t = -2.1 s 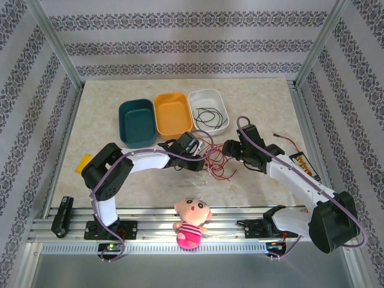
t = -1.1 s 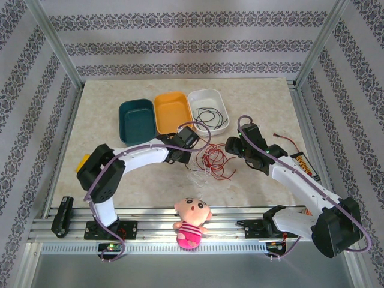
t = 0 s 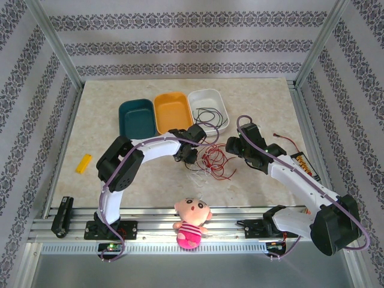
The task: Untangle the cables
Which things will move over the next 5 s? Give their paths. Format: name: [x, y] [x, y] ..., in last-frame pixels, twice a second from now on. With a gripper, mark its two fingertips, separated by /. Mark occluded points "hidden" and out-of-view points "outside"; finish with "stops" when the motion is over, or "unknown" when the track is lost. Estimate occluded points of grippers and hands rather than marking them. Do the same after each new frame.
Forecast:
black cable: [193, 165] [193, 165] [188, 157] [185, 148] [184, 138] [184, 121] [184, 95] [196, 83] [206, 81] [202, 98] [206, 110]
red cable: [215, 155] [215, 155] [210, 154] [204, 153] stops
red cable: [212, 156] [212, 156] [208, 155] [203, 154] stops
red cable: [220, 167] [220, 167] [214, 167] [207, 166] stops
red cable: [216, 162] [216, 162] [211, 161] [205, 161] stops
thin white cable: [201, 170] [201, 170] [198, 166] [192, 160] stops
robot's left gripper: [185, 157]/[189, 159] [186, 157]/[186, 157] [183, 143]/[183, 143] [178, 135]/[178, 135] [177, 127]/[177, 127] [178, 105]/[178, 105] [177, 78]/[177, 78] [188, 65]/[188, 65] [200, 56]/[200, 56] [195, 71]/[195, 71] [204, 90]/[204, 90]
robot's right gripper: [231, 144]/[247, 149] [231, 145]/[247, 149] [223, 143]/[244, 148] [206, 141]/[227, 142] [203, 149]/[223, 150] [212, 154]/[232, 156] [213, 153]/[233, 155] [218, 141]/[239, 145] [237, 137]/[259, 143] [240, 138]/[263, 144] [241, 139]/[264, 145]

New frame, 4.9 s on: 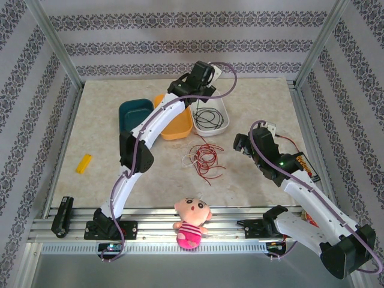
black cable: [205, 108] [208, 114] stops
red cable: [206, 154] [206, 154] [206, 154] [206, 154] [206, 154] [206, 154] [206, 154] [206, 154] [206, 154] [205, 145] [208, 134]
robot's left gripper: [203, 85]/[203, 85] [207, 103]/[207, 103] [206, 106]/[212, 109] [202, 101]/[217, 109] [190, 88]/[211, 96] [168, 121]/[188, 128] [168, 148]/[186, 152] [173, 154]/[190, 157] [178, 155]/[190, 157] [184, 156]/[189, 157] [187, 155]/[187, 155]
robot's right gripper: [241, 138]/[263, 145] [242, 139]/[264, 145] [242, 139]/[264, 145] [242, 139]/[264, 145] [239, 141]/[260, 147] [224, 148]/[241, 150] [216, 150]/[227, 149] [213, 149]/[223, 146] [213, 149]/[217, 148] [215, 144]/[215, 144] [220, 134]/[220, 134]

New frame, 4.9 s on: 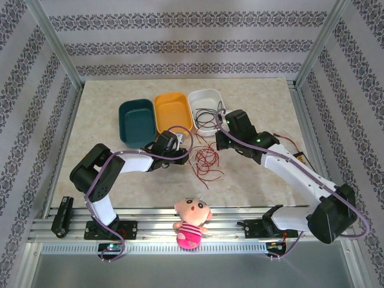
red cable: [207, 136] [211, 125] [217, 110] [212, 125] [208, 124] [194, 102] [178, 100] [174, 116] [172, 123] stops
robot's left gripper: [187, 155]/[188, 155] [187, 155]/[187, 155] [186, 155]/[187, 155] [187, 155]/[187, 155] [186, 153]/[187, 153] [181, 157]/[181, 157] [181, 155]/[183, 155] [180, 156]/[184, 156] [175, 154]/[182, 154] [175, 142]/[184, 143] [195, 148]/[201, 153]
robot's right gripper: [218, 136]/[218, 136] [225, 125]/[225, 125] [230, 110]/[230, 110] [224, 124]/[224, 124] [220, 130]/[220, 130] [206, 102]/[206, 102] [185, 95]/[185, 95] [179, 112]/[183, 111] [183, 116]/[193, 116] [206, 125]/[218, 127] [224, 136]/[243, 144]

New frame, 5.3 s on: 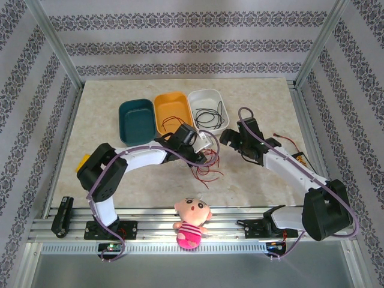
red cable: [206, 154] [206, 154] [204, 149] [202, 144] [200, 138] [198, 131] [190, 117] [177, 111] [169, 112] [168, 117] [166, 118]
red cable: [207, 167] [207, 167] [205, 164] [204, 162] [203, 159] stops
red cable: [205, 162] [205, 162] [205, 159] [204, 157] [204, 153] stops
robot's left gripper: [201, 153]/[205, 159] [205, 156]/[206, 158] [206, 151]/[206, 151] [203, 144]/[203, 144] [198, 131]/[198, 131] [197, 121]/[197, 121] [184, 105]/[184, 105] [167, 85]/[167, 85] [171, 89]/[171, 89] [166, 101]/[166, 101] [152, 101]/[152, 101]
robot's right gripper: [225, 138]/[244, 147] [228, 139]/[245, 149] [225, 140]/[243, 149] [214, 142]/[232, 149] [215, 140]/[233, 147] [216, 142]/[234, 148] [221, 135]/[239, 141] [228, 132]/[246, 140] [229, 134]/[247, 142] stops

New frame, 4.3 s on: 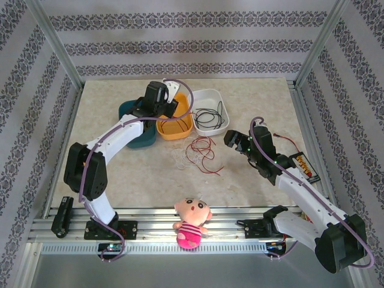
robot's left gripper: [171, 99]/[171, 99] [157, 104]/[157, 104] [152, 102]/[152, 102] [173, 103]/[173, 103] [178, 112]/[178, 112] [174, 112]/[184, 117] [166, 107]/[181, 113] [163, 145]/[180, 150] [166, 154]/[181, 155] stops
robot's right gripper: [229, 135]/[247, 142] [229, 136]/[247, 143] [229, 136]/[247, 144] [228, 136]/[247, 144] [229, 137]/[248, 145] [231, 137]/[249, 145] [227, 141]/[246, 149] [212, 160]/[224, 160] [203, 163]/[210, 162] [202, 165]/[206, 164] [205, 167]/[205, 167]

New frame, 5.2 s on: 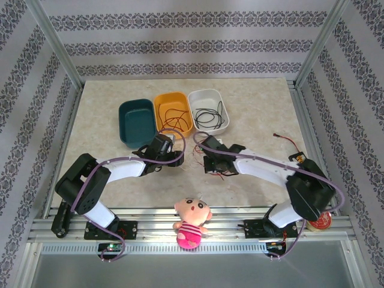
red cable: [209, 160] [216, 154] [218, 151] [218, 153] [219, 146] [221, 132] [224, 120] [220, 108] [204, 109] [184, 113] [173, 117]
red cable: [209, 154] [218, 151] [222, 150] [219, 148] [217, 147] stops
thin white cable: [194, 156] [207, 154] [213, 157] [212, 159] [210, 158] [208, 158] stops
robot's left gripper: [170, 156]/[181, 156] [172, 156]/[182, 156] [181, 143]/[192, 147] [200, 138]/[209, 149] [200, 136]/[209, 145] [197, 135]/[207, 143] [189, 125]/[201, 133] [181, 121]/[195, 128] [148, 125]/[171, 128] [128, 132]/[151, 131] [127, 135]/[151, 134]
robot's right gripper: [212, 164]/[212, 164] [221, 151]/[221, 151] [220, 145]/[220, 145] [216, 141]/[216, 141] [219, 136]/[219, 136] [225, 121]/[225, 121] [231, 108]/[231, 108] [227, 91]/[227, 91] [195, 80]/[195, 80] [182, 76]/[182, 76] [168, 82]/[168, 82]

